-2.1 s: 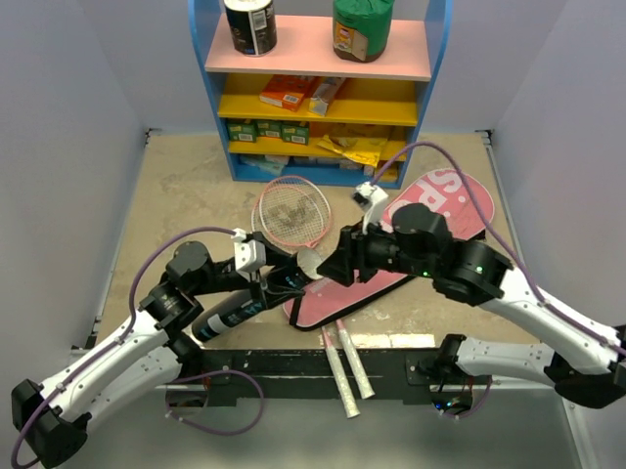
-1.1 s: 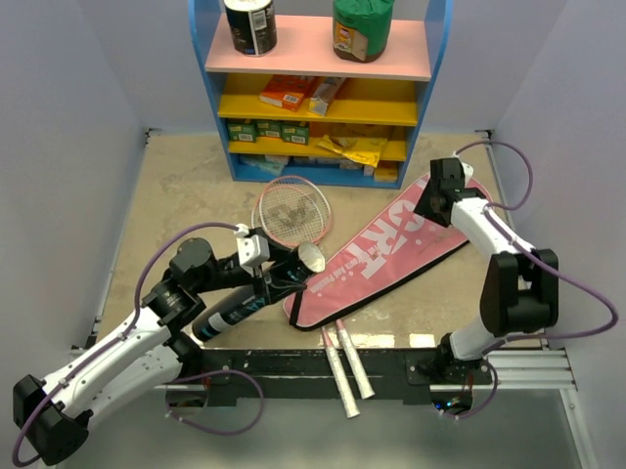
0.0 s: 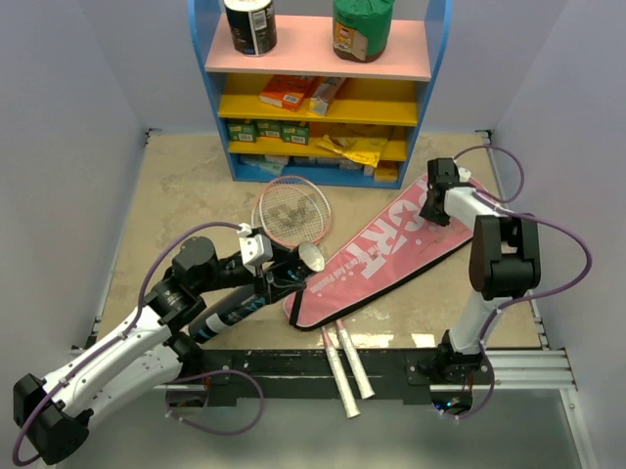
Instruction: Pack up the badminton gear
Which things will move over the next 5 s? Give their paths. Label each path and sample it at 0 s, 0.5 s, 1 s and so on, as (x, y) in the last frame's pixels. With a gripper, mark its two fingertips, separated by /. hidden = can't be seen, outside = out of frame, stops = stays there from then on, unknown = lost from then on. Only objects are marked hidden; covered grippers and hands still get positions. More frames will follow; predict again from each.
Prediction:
clear plastic tube lid: (436, 229) (434, 225) (426, 217) (368, 223) (337, 246) (323, 258) (318, 263) (317, 265) (315, 269) (313, 274) (313, 274)
robot's left gripper: (299, 257)/(305, 284) (298, 257)/(305, 285) (299, 257)/(305, 285) (302, 257)/(309, 284) (306, 265)/(311, 292) (307, 266)/(310, 293) (307, 267)/(310, 294) (306, 269)/(309, 296) (305, 270)/(308, 297) (301, 278)/(303, 305) (298, 274)/(302, 300)
robot's right gripper: (430, 219)/(438, 222) (433, 223)/(433, 223) (432, 211)/(432, 211) (363, 217)/(363, 217) (343, 244)/(343, 244) (327, 266)/(327, 266) (319, 273)/(319, 273) (315, 272)/(315, 272) (311, 277)/(311, 276) (304, 282)/(304, 275) (300, 267)/(303, 264)

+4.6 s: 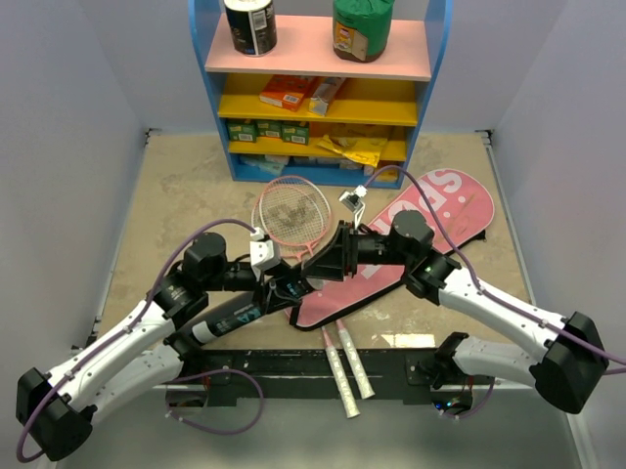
black shuttlecock tube: (253, 306) (253, 306) (254, 299) (254, 300) (241, 284) (209, 267) (181, 255) (172, 251) stops
clear plastic tube lid: (312, 276) (313, 274) (314, 268) (312, 266) (296, 239) hidden hidden hidden hidden hidden hidden
robot's left gripper: (299, 276)/(302, 302) (299, 273)/(302, 300) (303, 267)/(305, 296) (301, 267)/(305, 295) (288, 247)/(298, 271) (228, 213)/(250, 225) (168, 204)/(192, 206) (160, 205)/(184, 208) (154, 199)/(186, 202) (197, 154)/(234, 163) (252, 174)/(282, 192)
robot's right gripper: (300, 275)/(302, 269) (303, 265)/(306, 262) (319, 266)/(320, 266) (308, 264)/(308, 264) (326, 257)/(326, 257) (363, 239)/(363, 239) (358, 253)/(358, 253) (358, 261)/(358, 261) (356, 264)/(356, 264) (353, 265)/(355, 265) (353, 245)/(364, 246)

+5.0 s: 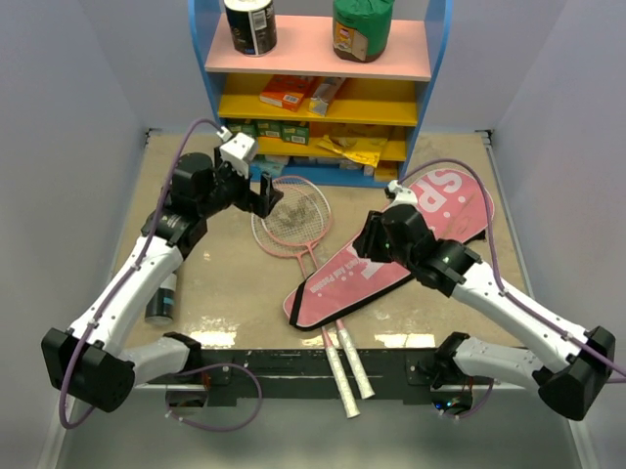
robot's left gripper: (253, 177)/(282, 194) (265, 217)/(289, 232) (271, 225)/(293, 241) (264, 223)/(288, 237) (288, 246)/(310, 267) (310, 262)/(331, 289) (333, 266)/(349, 299) (346, 274)/(358, 308) (347, 270)/(360, 303) (352, 281)/(352, 282) (333, 251)/(334, 252)
robot's right gripper: (355, 242)/(366, 243) (379, 231)/(391, 236) (354, 241)/(365, 244) (368, 264)/(382, 269) (369, 288)/(382, 297) (374, 292)/(377, 296) (382, 287)/(382, 287) (383, 281)/(383, 281) (384, 276)/(384, 276) (386, 274)/(386, 274) (383, 257)/(394, 265)

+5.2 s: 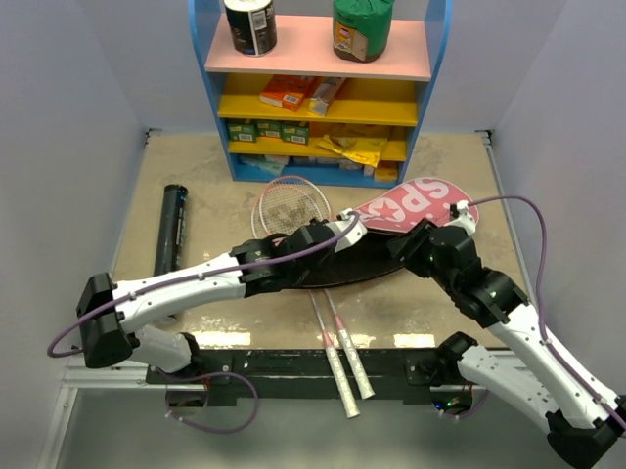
pink racket bag: (367, 239) (309, 240) (272, 237) (271, 230) (269, 222) (273, 219) (279, 216) (285, 210) (286, 205) (285, 212) (291, 222)
pink badminton racket: (327, 286) (327, 286) (327, 286) (327, 286) (327, 286) (329, 295) (333, 315) (349, 347) (374, 368) (367, 354) (341, 321)
robot's left gripper: (313, 236)/(313, 237) (252, 218)/(253, 219) (217, 213)/(218, 214) (210, 193)/(211, 193) (212, 191)/(213, 191) (206, 192)/(207, 193) (215, 192)/(216, 192) (230, 187)/(231, 187) (223, 177)/(224, 177) (225, 202)/(226, 202) (242, 225)/(244, 226)
robot's right gripper: (389, 242)/(401, 250) (377, 261)/(391, 264) (356, 274)/(369, 273) (330, 290)/(342, 286) (322, 291)/(333, 286) (319, 282)/(319, 281) (326, 296)/(327, 296) (342, 349)/(343, 349) (366, 365)/(367, 365) (367, 350)/(367, 350) (330, 315)/(330, 315)

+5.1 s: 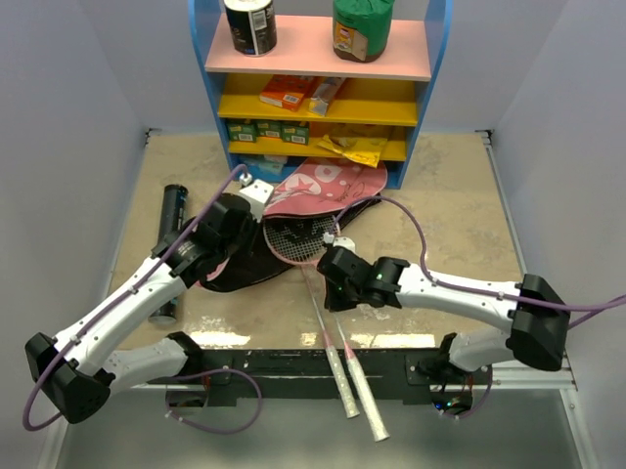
pink racket bag: (292, 224) (301, 233) (310, 243) (310, 251) (312, 256) (314, 257) (315, 258) (317, 260) (316, 265) stops
pink badminton racket: (335, 313) (330, 286) (336, 263) (339, 266) (343, 267) (343, 268) (343, 268) (344, 267) (338, 264) (334, 264) (328, 264)
robot's left gripper: (250, 234)/(251, 234) (263, 257)/(264, 258) (279, 281)/(280, 281) (295, 306)/(296, 307) (301, 310)/(302, 310) (303, 310)/(304, 311) (307, 312)/(308, 312) (309, 313)/(310, 313) (316, 327)/(318, 328) (320, 329)/(321, 329) (321, 331)/(322, 332)
robot's right gripper: (328, 304)/(328, 304) (327, 277)/(328, 277) (339, 251)/(340, 251) (336, 240)/(348, 244) (339, 278)/(357, 279) (361, 320)/(377, 320) (353, 330)/(367, 331) (353, 333)/(355, 333) (347, 327)/(352, 328) (341, 326)/(346, 327) (328, 333)/(334, 334)

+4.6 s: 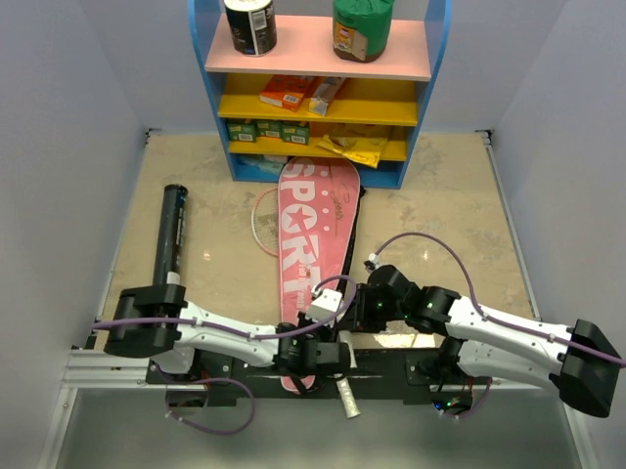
pink racket bag: (316, 267) (317, 266) (317, 266) (313, 267) (306, 267) (303, 267) (301, 267) stops
robot's left gripper: (321, 330)/(322, 330) (320, 332)/(322, 332) (319, 332)/(321, 332) (313, 341)/(314, 341) (300, 338)/(302, 339) (294, 335)/(295, 335) (292, 335)/(294, 335) (289, 334)/(290, 334) (287, 335)/(288, 335) (284, 332)/(285, 332) (272, 312)/(273, 312)
robot's right gripper: (339, 326)/(344, 328) (327, 335)/(332, 337) (317, 337)/(322, 339) (309, 309)/(320, 315) (324, 309)/(328, 311) (309, 340)/(313, 340) (292, 349)/(297, 349) (284, 348)/(288, 348) (276, 344)/(280, 345) (284, 335)/(289, 335) (297, 314)/(306, 311)

